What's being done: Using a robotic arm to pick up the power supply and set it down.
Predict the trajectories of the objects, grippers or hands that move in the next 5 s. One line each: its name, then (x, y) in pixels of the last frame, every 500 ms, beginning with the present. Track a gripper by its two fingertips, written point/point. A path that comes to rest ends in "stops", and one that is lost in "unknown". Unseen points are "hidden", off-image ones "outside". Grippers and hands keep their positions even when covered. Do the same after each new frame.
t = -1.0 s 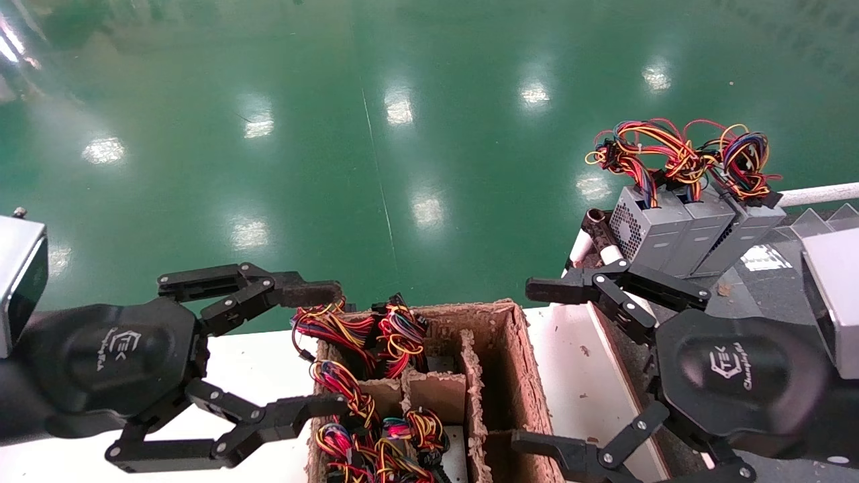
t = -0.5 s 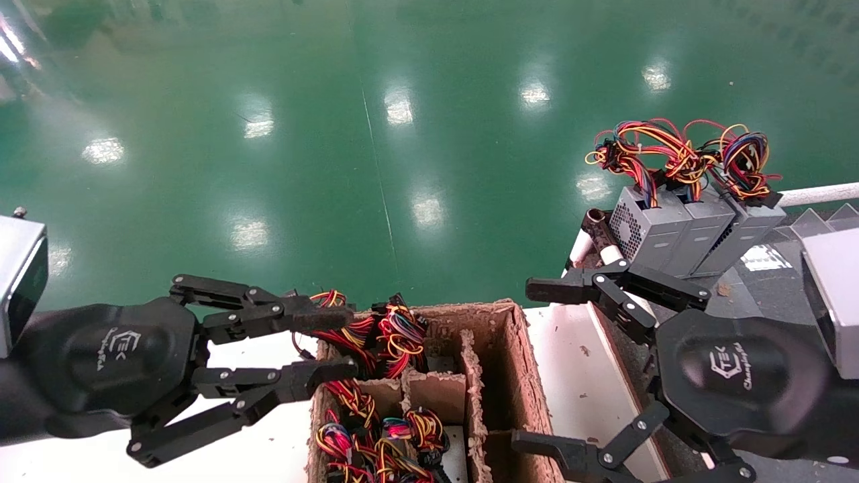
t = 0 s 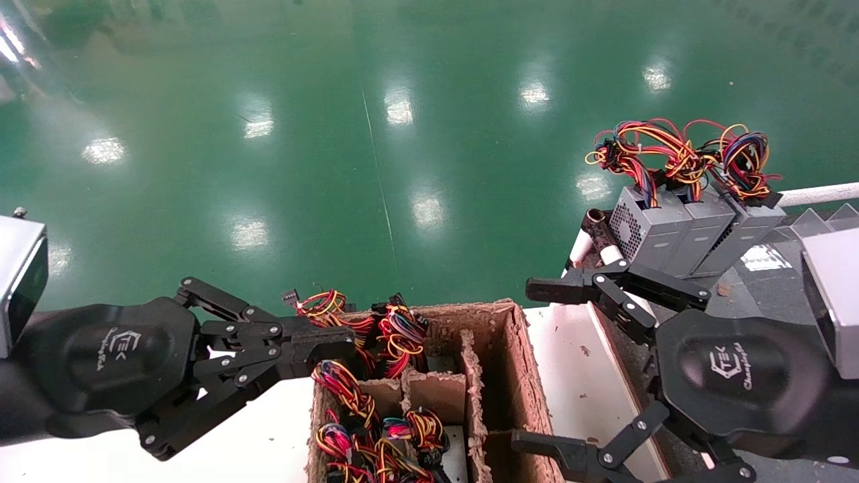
grey power supply with coloured cables: hidden hidden hidden hidden hidden hidden hidden hidden (446, 420) (592, 295) (725, 269)
robot's left gripper: (357, 353)/(356, 333) (357, 348)/(356, 337) (356, 365)/(353, 323) (345, 401)/(341, 296) (334, 423)/(329, 282) stops
robot's right gripper: (544, 444)/(546, 325) (536, 451)/(539, 337) outside/(467, 424) outside outside outside outside outside (465, 398)/(466, 389) (660, 197)/(662, 191) (834, 153)/(838, 148)

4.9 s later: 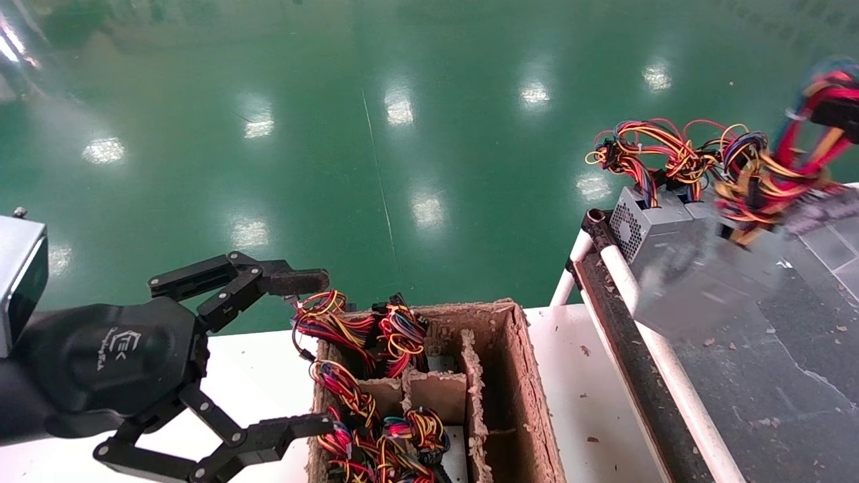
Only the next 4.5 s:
grey power supply with coloured cables: (721, 262) (744, 298) (716, 284) (680, 261) stops
robot's right gripper: (811, 145)/(815, 139) (840, 204)/(844, 199) (752, 201)/(755, 196) (715, 172)/(718, 168) (710, 172)/(717, 161) (693, 177)/(712, 146) (650, 222)/(675, 167) (607, 280)/(627, 207) (566, 362)/(577, 269) (544, 441)/(547, 323)

